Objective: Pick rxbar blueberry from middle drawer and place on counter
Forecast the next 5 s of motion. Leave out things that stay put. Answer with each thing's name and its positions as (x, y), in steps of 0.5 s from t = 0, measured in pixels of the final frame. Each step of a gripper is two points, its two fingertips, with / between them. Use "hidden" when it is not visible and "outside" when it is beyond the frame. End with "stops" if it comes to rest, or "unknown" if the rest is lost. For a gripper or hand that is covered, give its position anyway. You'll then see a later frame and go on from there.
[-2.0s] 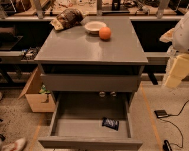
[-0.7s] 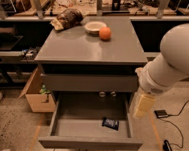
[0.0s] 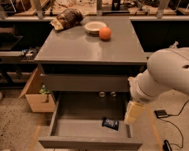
robot gripper: (128, 123)/(127, 112) (121, 123)/(121, 113) (113, 125)/(115, 114) (107, 127)/(110, 116) (106, 127)/(109, 116) (104, 125)/(107, 115) (102, 122)/(105, 112) (102, 124)/(106, 114) (104, 127)/(107, 116) (106, 130)/(108, 119) (106, 130)/(109, 120)

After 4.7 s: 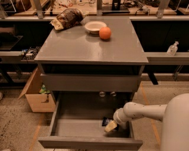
blue rxbar snack bar: (110, 124) (111, 123) (111, 122) (111, 122) (112, 122) (112, 122) (115, 116) (118, 109) (120, 104) (121, 94) (122, 87)
grey drawer: (91, 121) (91, 121) (91, 121) (91, 121) (91, 123) (91, 124) stops
robot gripper: (106, 131)/(109, 120) (107, 129)/(109, 120) (107, 127)/(110, 119) (108, 125)/(110, 119) (108, 125)/(111, 118) (109, 126)/(111, 118) (111, 120)/(114, 111) (114, 113)/(117, 103) (115, 110)/(118, 99) (116, 100)/(119, 87) (117, 93)/(120, 80)

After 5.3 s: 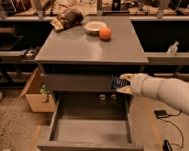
blue rxbar snack bar: (122, 83) (120, 74) (118, 64) (112, 55) (107, 51) (103, 51) (102, 51) (100, 51) (99, 50) (98, 49) (97, 49)
robot gripper: (117, 90)/(120, 77) (115, 80)/(118, 66) (114, 70)/(115, 55) (110, 61)/(109, 47) (106, 57)/(103, 45) (103, 56)/(98, 45) (102, 56)/(96, 46) (101, 56)/(95, 46) (100, 55)/(93, 46) (99, 54)/(93, 45) (98, 54)/(92, 45)

